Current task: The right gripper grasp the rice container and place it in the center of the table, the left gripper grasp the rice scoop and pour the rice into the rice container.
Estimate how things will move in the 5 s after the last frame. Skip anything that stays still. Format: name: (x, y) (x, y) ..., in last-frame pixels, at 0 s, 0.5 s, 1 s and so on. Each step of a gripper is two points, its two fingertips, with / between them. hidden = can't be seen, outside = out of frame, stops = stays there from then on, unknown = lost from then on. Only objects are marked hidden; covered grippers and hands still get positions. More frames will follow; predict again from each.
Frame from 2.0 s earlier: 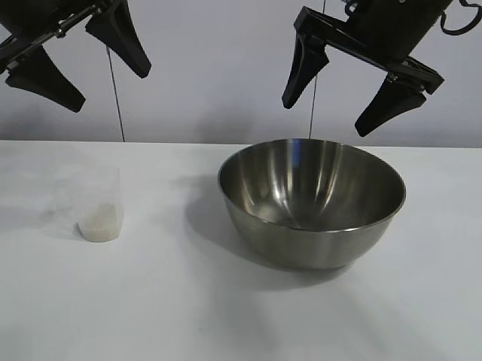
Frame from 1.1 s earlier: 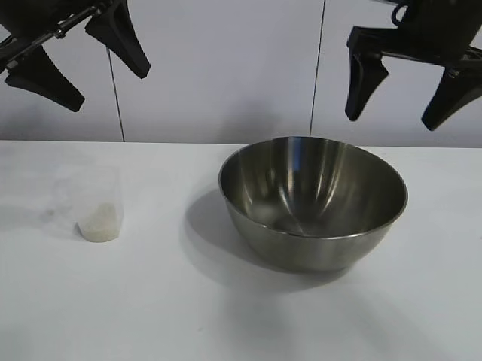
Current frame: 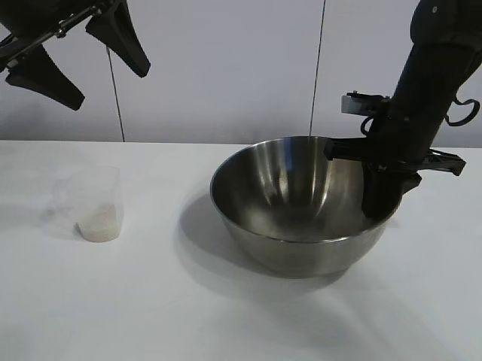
stainless steel bowl: (305, 207) (283, 194) (244, 208) (243, 208) (242, 215) stops
robot's left gripper: (90, 106)/(132, 86) (90, 106)/(132, 85) (90, 106)/(132, 85) (90, 103)/(132, 83) (91, 101)/(133, 82) (91, 104)/(133, 83) (111, 93)/(148, 72) (130, 13)/(163, 4) (82, 39)/(126, 34) (87, 59)/(128, 69) (71, 97)/(93, 113)
robot's right gripper: (372, 220)/(373, 220) (362, 203)/(363, 203) (312, 220)/(313, 220) (309, 223)/(309, 223) (301, 228)/(313, 230) (293, 131)/(334, 145) (315, 80)/(355, 100) (315, 82)/(356, 102) (316, 83)/(357, 103) stops

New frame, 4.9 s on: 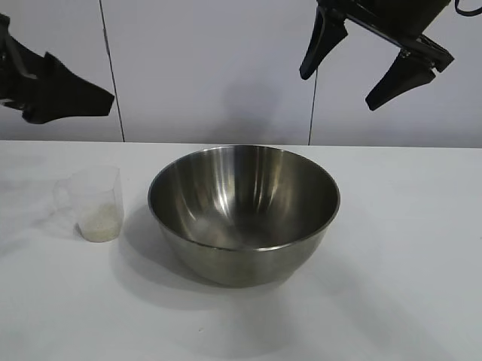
robot's left gripper: (72, 99)/(98, 116) (56, 99)/(78, 103) outside/(21, 54) outside (57, 66)/(63, 73) (57, 29)/(65, 29) outside/(27, 147) outside/(21, 231) (2, 227)/(36, 238) (19, 227)/(52, 238) (30, 207)/(62, 218)
robot's right gripper: (317, 85)/(358, 104) (318, 86)/(358, 105) (318, 86)/(359, 105) (325, 91)/(367, 107) (326, 92)/(368, 108) (329, 94)/(371, 109) stops

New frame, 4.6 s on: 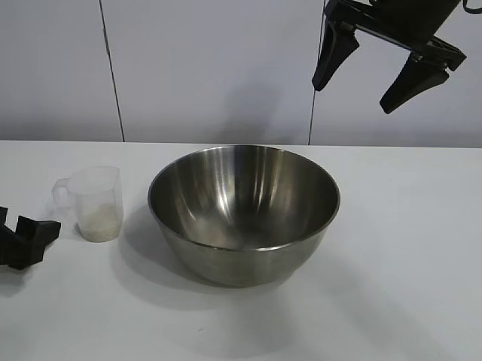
clear plastic measuring cup: (93, 204) (91, 204) (89, 204) (81, 204) (107, 161) (168, 127) (203, 129) (207, 140) (209, 147) (208, 135) (208, 132)
white rice: (100, 225) (98, 225) (95, 225) (84, 225) (108, 182) (160, 144) (194, 149) (207, 168) (219, 199) (226, 223) (233, 229)
robot's left gripper: (21, 230)/(53, 241) (32, 202)/(64, 213) (38, 199)/(61, 206) (59, 201)/(60, 201) (78, 132)/(78, 132) (159, 93)/(159, 94) (220, 123)/(220, 124) (235, 119)/(235, 120) (246, 121)/(246, 122) (251, 107)/(250, 108) (250, 107)/(250, 107)

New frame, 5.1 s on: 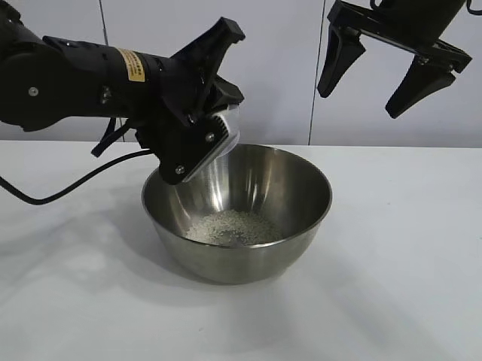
clear plastic measuring cup: (208, 129) (199, 88) (154, 6) (124, 93) (104, 173) (112, 208) (117, 209) (123, 210) stops
robot's left gripper: (247, 104)/(247, 104) (223, 45)/(223, 46) (115, 7)/(116, 7) (69, 101)/(69, 101) (85, 168)/(86, 168) (94, 207)/(94, 207) (86, 209)/(108, 214) (59, 226)/(88, 235) (27, 132)/(75, 136) (12, 90)/(67, 82) (95, 99)/(144, 75)

